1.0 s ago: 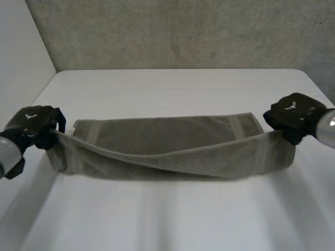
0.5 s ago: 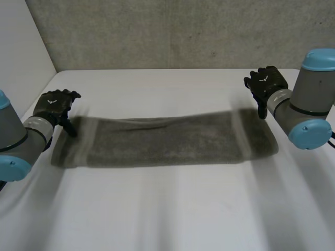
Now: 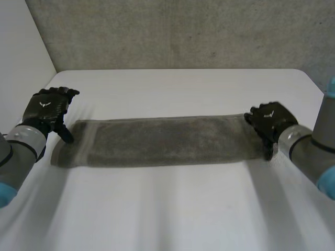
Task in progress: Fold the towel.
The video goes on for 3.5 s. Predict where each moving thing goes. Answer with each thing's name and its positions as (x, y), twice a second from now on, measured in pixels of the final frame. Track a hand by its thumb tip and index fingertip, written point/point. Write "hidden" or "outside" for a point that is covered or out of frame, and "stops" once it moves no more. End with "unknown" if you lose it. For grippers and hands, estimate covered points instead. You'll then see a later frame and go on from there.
gray towel: (166, 141) (162, 141) (212, 147) (170, 149) (169, 149) (163, 148) (162, 152) (161, 156)
left robot hand: (71, 141)/(79, 93) (77, 146)/(84, 96) (81, 147)/(87, 96) (100, 117)/(105, 60) (130, 133)/(140, 79) (110, 121)/(114, 63) (126, 142)/(134, 88) (139, 159)/(150, 108)
right robot hand: (267, 158)/(247, 120) (271, 144)/(263, 133) (330, 112)/(321, 95) (138, 161)/(125, 145) (208, 180)/(190, 148) (148, 162)/(136, 145) (171, 160)/(157, 128) (189, 158)/(173, 115)

